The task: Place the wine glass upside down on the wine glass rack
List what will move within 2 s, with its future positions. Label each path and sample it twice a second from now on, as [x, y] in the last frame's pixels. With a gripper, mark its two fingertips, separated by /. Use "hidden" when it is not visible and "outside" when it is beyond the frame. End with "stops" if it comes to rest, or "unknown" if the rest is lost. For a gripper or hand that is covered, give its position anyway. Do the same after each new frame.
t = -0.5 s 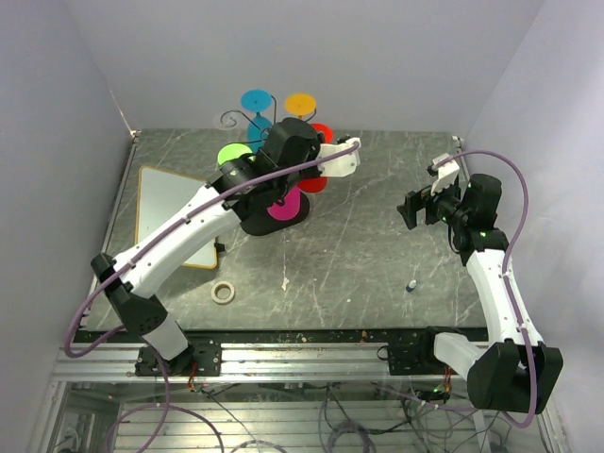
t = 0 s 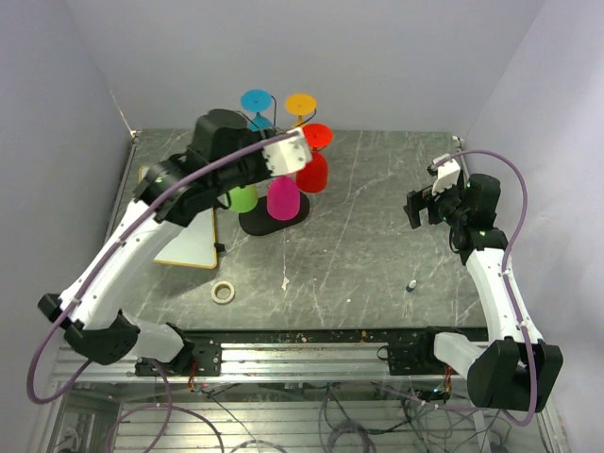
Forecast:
robot's left gripper: [260, 144]/[266, 160] [141, 147]/[169, 158] [138, 184]/[178, 186] [144, 175]/[184, 177] [142, 183]/[183, 189]
robot's right gripper: [405, 206]/[436, 191] [406, 207]/[437, 193] [409, 205]/[441, 193] [423, 181]/[461, 175] [431, 192]/[472, 183]

